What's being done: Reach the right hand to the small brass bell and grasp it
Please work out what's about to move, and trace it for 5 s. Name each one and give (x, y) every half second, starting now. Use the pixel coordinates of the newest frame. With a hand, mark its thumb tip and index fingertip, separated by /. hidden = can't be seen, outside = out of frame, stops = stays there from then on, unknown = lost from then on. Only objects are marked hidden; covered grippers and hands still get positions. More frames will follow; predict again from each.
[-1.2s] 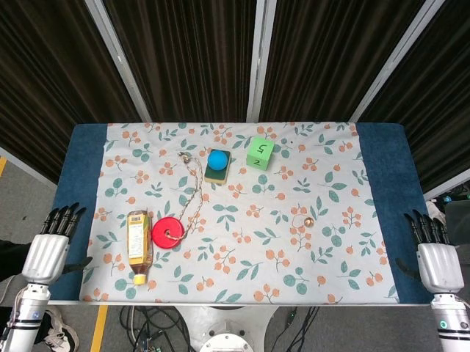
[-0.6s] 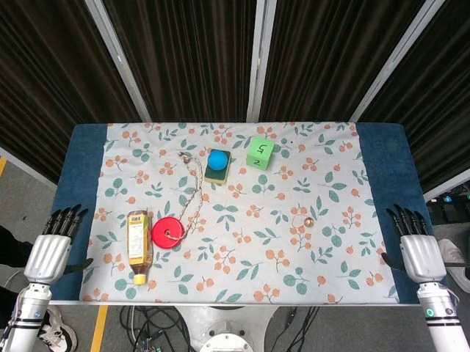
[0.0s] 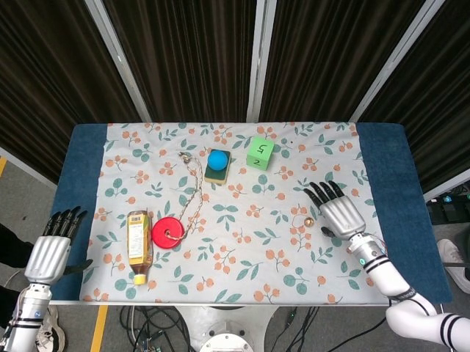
small brass bell: (308, 222) (308, 222) (308, 222) (308, 222) (308, 222) (308, 222) (308, 221) (307, 216) (309, 211) (314, 210) (315, 219)
right robot hand: (322, 228)/(304, 189) (310, 228)/(297, 202) (310, 224)/(303, 211) (309, 222)/(305, 214) (309, 221)/(308, 217) (309, 220)/(309, 219) (310, 219)/(309, 217) (311, 215)/(310, 213) (315, 210)/(314, 208) (319, 209)/(318, 207) (318, 217)/(317, 215)

